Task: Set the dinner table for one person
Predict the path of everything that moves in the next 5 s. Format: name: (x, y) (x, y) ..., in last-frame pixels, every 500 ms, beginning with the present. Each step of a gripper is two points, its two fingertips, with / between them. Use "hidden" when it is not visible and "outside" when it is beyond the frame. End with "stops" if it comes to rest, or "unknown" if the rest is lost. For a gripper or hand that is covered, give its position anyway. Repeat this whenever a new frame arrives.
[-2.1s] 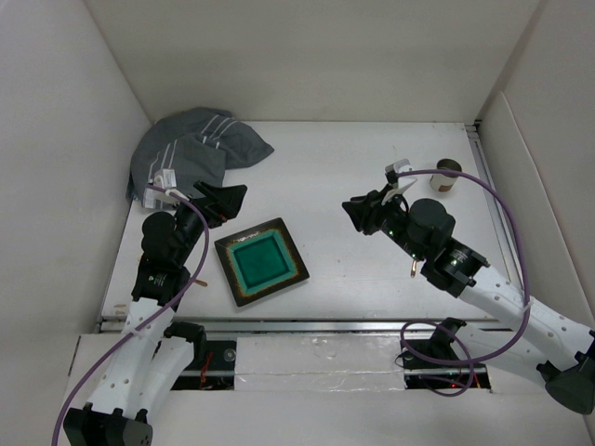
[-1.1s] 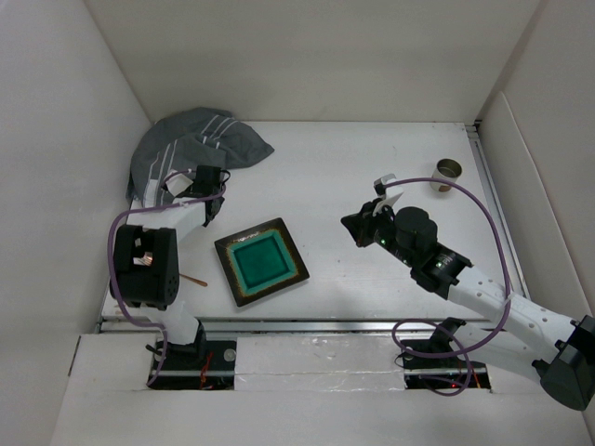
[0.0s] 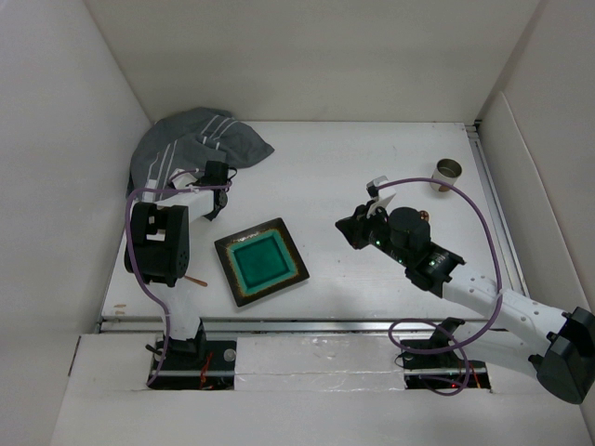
grey striped cloth placemat: (191, 151) (192, 154) (198, 162) (205, 172) (209, 178) (233, 176) (274, 171) (273, 175) (274, 176) (258, 162) (288, 168)
robot's left gripper: (208, 212)/(210, 208) (207, 218)/(208, 216) (209, 222)/(211, 220) (218, 233)/(219, 231) (220, 238)/(222, 236) (217, 224)/(218, 222) (222, 206)/(224, 204) (212, 207)/(214, 205) (213, 210)/(214, 208) (174, 117)/(175, 114) (157, 98)/(158, 95)
robot's right gripper: (335, 222)/(336, 222) (299, 198)/(309, 195) (278, 162)/(293, 163) (271, 158)/(285, 166) (274, 152)/(281, 163) (298, 156)/(298, 156) (350, 175)/(350, 175) (353, 184)/(363, 196) (359, 188)/(359, 188) (381, 94)/(381, 94) (457, 75)/(457, 75)

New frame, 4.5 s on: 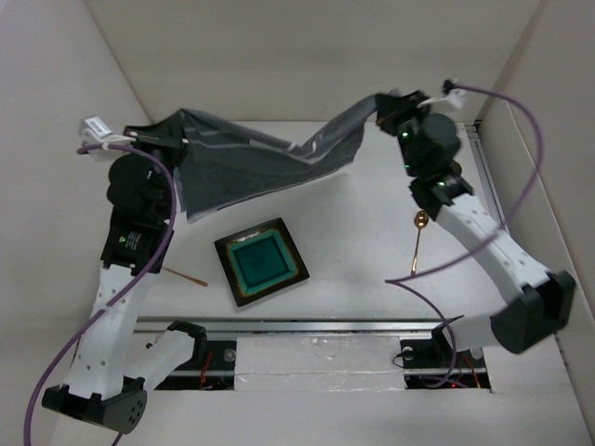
grey striped cloth placemat: (258, 162) (289, 169) (313, 158) (306, 99) (306, 164) (307, 168) stops
square green plate: (261, 262) (261, 262) (261, 262) (261, 262) (261, 262) (261, 262) (261, 262) (261, 262) (258, 263) (262, 267) (273, 275)
robot's left gripper: (174, 116)/(175, 114) (157, 98)/(158, 95) (210, 70)/(211, 68) (205, 97)/(207, 95) (221, 190)/(222, 189) (218, 201)/(222, 197) (212, 204)/(217, 198) (224, 207)/(230, 202) (229, 209)/(235, 204) (225, 212)/(231, 207) (224, 229)/(234, 220)
robot's right gripper: (381, 93)/(381, 93) (457, 75)/(457, 75) (399, 76)/(399, 76) (400, 87)/(400, 87) (379, 192)/(379, 192) (382, 206)/(383, 207) (384, 213)/(392, 216) (331, 235)/(340, 234) (295, 267)/(301, 265) (306, 277)/(306, 277) (311, 279)/(319, 279)

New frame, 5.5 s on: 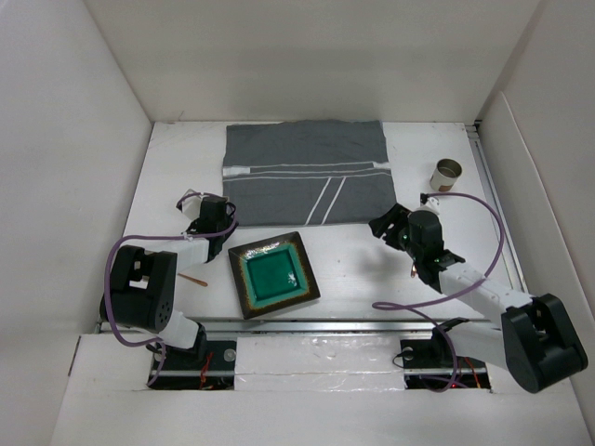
grey striped cloth placemat: (308, 173) (308, 173) (308, 173) (308, 173) (308, 173) (310, 175) (315, 180) stops
robot's left gripper: (224, 227)/(231, 220) (225, 226)/(229, 221) (225, 222)/(226, 221) (225, 219)/(226, 217) (226, 216)/(227, 215) (226, 212)/(227, 211) (226, 224)/(228, 222) (226, 224)/(230, 220) (221, 221)/(226, 218) (253, 216)/(257, 215) (226, 194)/(235, 194)
robot's right gripper: (370, 222)/(384, 229) (382, 215)/(392, 227) (389, 199)/(395, 211) (393, 206)/(397, 214) (390, 204)/(393, 209) (394, 214)/(394, 214) (405, 222)/(405, 222) (402, 205)/(412, 214) (316, 254)/(327, 251) (296, 270)/(305, 267) (297, 268)/(297, 268)

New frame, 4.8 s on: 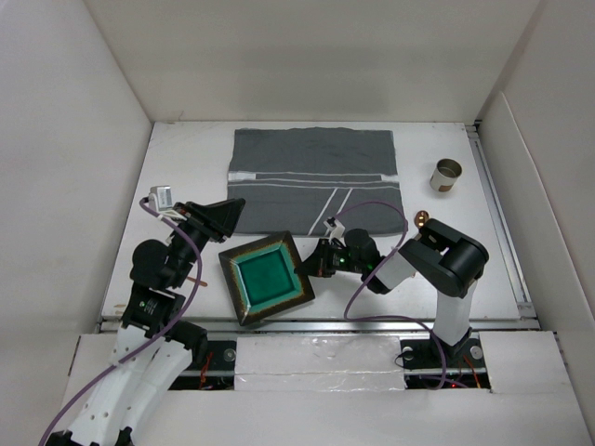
square green plate: (266, 278) (286, 240) (298, 175) (309, 178) stops
robot's left gripper: (237, 198)/(243, 198) (195, 191)/(212, 188) (192, 197)/(212, 192) (192, 197)/(212, 192) (189, 197)/(209, 191) (191, 197)/(210, 191) (194, 198)/(200, 195) (205, 222)/(213, 214) (170, 254)/(177, 244) (166, 278)/(176, 264) (171, 271)/(175, 264)
robot's right gripper: (295, 271)/(295, 271) (314, 230)/(314, 230) (326, 175)/(326, 175) (335, 180)/(335, 180) (334, 175)/(334, 175) (335, 177)/(336, 179) (340, 160)/(353, 166) (355, 197)/(355, 197) (362, 208)/(363, 208) (364, 211)/(365, 211) (364, 216)/(365, 216)

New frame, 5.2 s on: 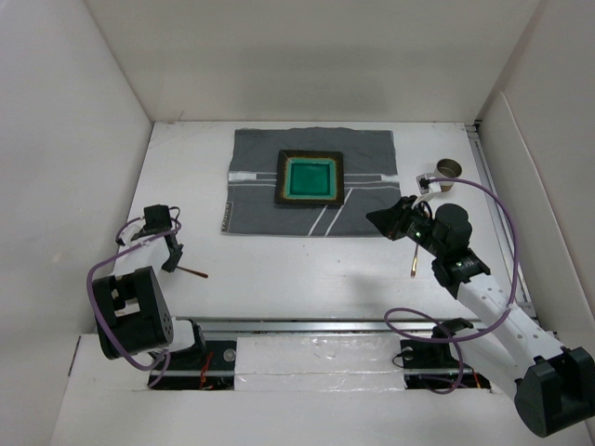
copper fork: (172, 265) (204, 209) (236, 170) (249, 176) (252, 178) stops
robot's left gripper: (172, 266)/(173, 264) (180, 214)/(182, 212) (244, 155)/(246, 155) (250, 172)/(252, 172) (253, 173)/(255, 172) (254, 175)/(256, 175) (245, 171)/(258, 170) (313, 176)/(315, 177) (245, 237)/(253, 240) (231, 247)/(239, 252) (232, 249)/(240, 255)
robot's right gripper: (366, 214)/(367, 214) (366, 214)/(367, 214) (367, 213)/(368, 213) (361, 218)/(363, 218) (358, 219)/(360, 219) (356, 220)/(358, 220) (359, 219)/(359, 219) (387, 222)/(387, 222) (421, 243)/(423, 245) (414, 241)/(419, 244) (418, 238)/(421, 239)

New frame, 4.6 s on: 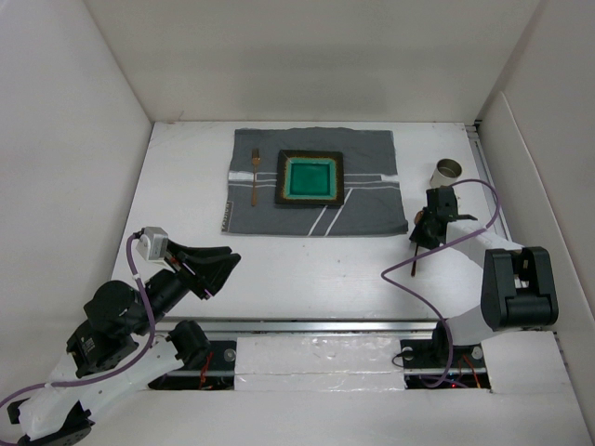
copper spoon: (418, 242) (420, 240) (422, 239) (403, 219) (359, 181) stops
robot's left gripper: (232, 247)/(240, 253) (232, 249)/(240, 255) (231, 249)/(239, 255) (232, 247)/(240, 253) (242, 240)/(252, 243) (243, 238)/(255, 240) stops
robot's right gripper: (414, 240)/(419, 243) (421, 237)/(424, 239) (425, 235)/(425, 235) (411, 224)/(411, 224) (360, 173)/(360, 173) (361, 168)/(361, 168) (360, 172)/(360, 172) (362, 172)/(364, 172) (380, 148)/(380, 148) (443, 145)/(450, 148) (435, 162)/(442, 165)

